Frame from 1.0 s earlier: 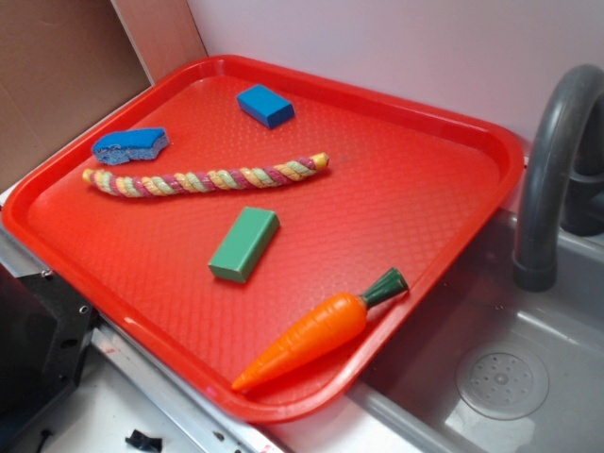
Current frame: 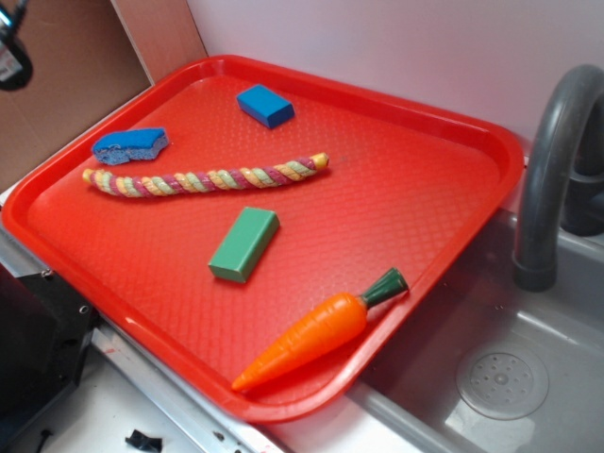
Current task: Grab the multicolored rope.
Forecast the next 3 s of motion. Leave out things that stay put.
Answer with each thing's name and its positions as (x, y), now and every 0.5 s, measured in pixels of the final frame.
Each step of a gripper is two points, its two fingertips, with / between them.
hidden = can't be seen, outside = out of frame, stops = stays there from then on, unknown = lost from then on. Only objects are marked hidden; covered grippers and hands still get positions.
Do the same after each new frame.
multicolored twisted rope: (206, 180) (206, 180) (206, 180) (206, 180) (207, 180) (154, 115) (102, 49)
robot's right gripper: (11, 29)/(33, 60) (123, 62)/(107, 108) (176, 131)/(159, 177) (191, 172)/(175, 215) (192, 182)/(182, 207) (161, 143)/(165, 161) (101, 50)/(120, 54)

